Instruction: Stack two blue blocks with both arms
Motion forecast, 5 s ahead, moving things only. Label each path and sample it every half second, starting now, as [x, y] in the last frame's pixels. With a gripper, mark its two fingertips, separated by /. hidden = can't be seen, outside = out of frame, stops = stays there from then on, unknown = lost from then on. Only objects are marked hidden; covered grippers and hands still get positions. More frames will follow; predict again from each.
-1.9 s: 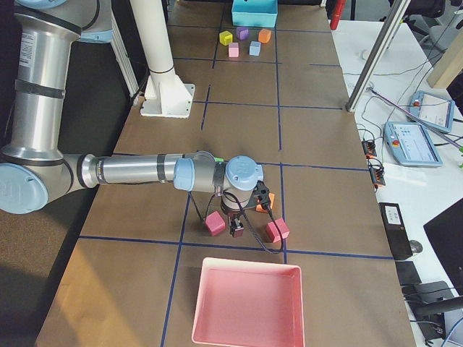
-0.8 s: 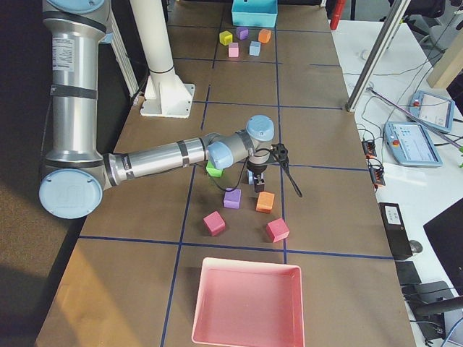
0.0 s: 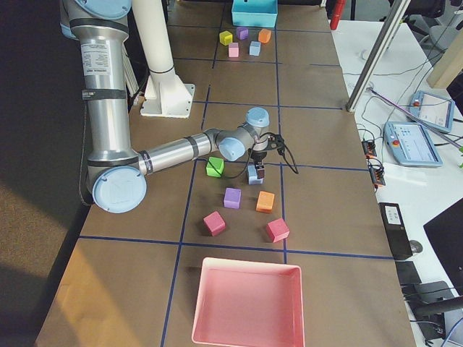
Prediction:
light blue block: [255, 175] [257, 160] [260, 145] [263, 130] [262, 120] [261, 109] [259, 99] hidden hidden hidden [259, 98]
left gripper: [260, 178]/[258, 169] [261, 164]/[259, 155] [262, 149]/[261, 142] [263, 135]/[263, 128] [264, 123]/[264, 116] [266, 110]/[266, 104] [268, 98]/[267, 92] [283, 127]/[286, 121] [288, 156]/[290, 149] [281, 178]/[279, 170] [274, 200]/[268, 192]
right gripper: outside outside outside outside outside outside outside [263, 10]/[263, 6] [262, 18]/[262, 14] [259, 33]/[259, 29] [256, 48]/[257, 43]

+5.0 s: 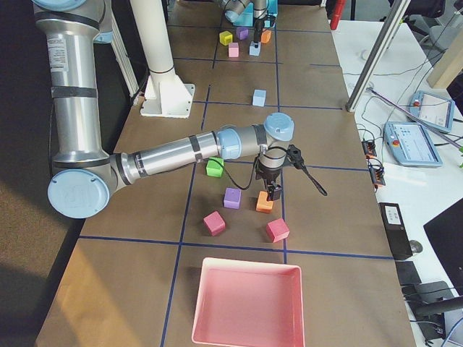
light blue block: [255, 48] [255, 48] [256, 56] [258, 64] [260, 72] [257, 83] [257, 87] [259, 88] stops
right gripper: [256, 48]/[257, 43] [254, 50]/[255, 46] [256, 58]/[257, 54] [258, 67]/[259, 62] [261, 76]/[261, 70] [258, 87]/[258, 81] [258, 90]/[258, 84] [260, 90]/[260, 85] [261, 91]/[261, 85] [262, 88]/[262, 82] [262, 83]/[262, 77]

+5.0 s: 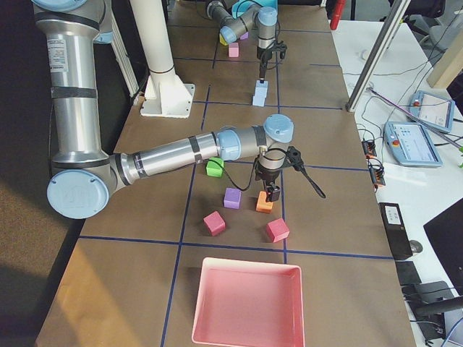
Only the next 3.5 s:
left gripper: [273, 201]/[268, 192] [260, 217]/[257, 207] [247, 233]/[245, 222] [234, 249]/[234, 237] stops

